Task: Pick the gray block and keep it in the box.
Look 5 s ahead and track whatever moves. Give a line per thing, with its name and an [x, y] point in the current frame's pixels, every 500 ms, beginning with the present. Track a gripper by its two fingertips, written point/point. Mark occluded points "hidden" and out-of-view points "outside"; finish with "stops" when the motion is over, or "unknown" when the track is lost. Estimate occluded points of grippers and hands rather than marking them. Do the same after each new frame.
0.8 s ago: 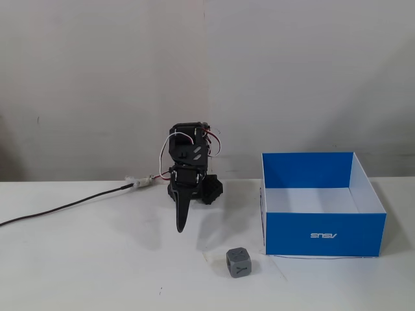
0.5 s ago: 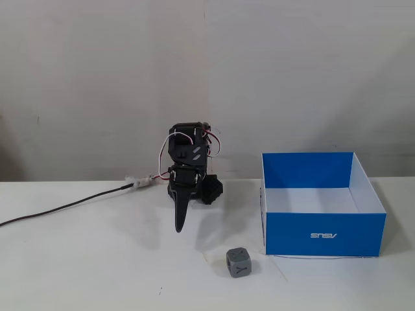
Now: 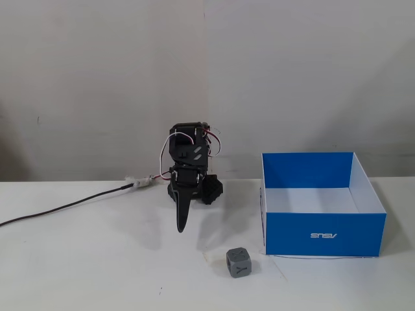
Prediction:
gray block: [239, 262] [239, 262] [239, 262] [239, 262] [234, 261] [226, 235] [238, 218] [255, 205] [273, 192] [276, 190] [276, 190]
gripper: [188, 237]/[188, 237] [193, 204]/[193, 204] [222, 215]/[231, 220] [232, 241]/[247, 262] [235, 255]/[243, 268] [228, 241]/[233, 250] [262, 165]/[271, 163] [296, 135]/[309, 130] [288, 161]/[312, 156] [235, 193]/[235, 193] [192, 227]/[192, 227]

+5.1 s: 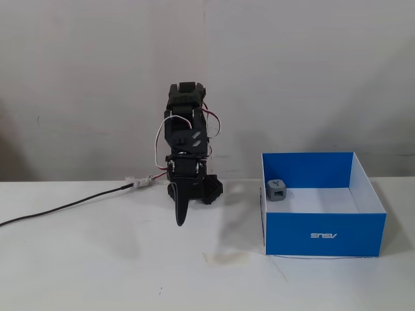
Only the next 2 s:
gripper: [188, 228]/[188, 228] [185, 227]/[185, 227] [183, 229]/[183, 229] [185, 236]/[185, 236] [180, 237]/[180, 237]

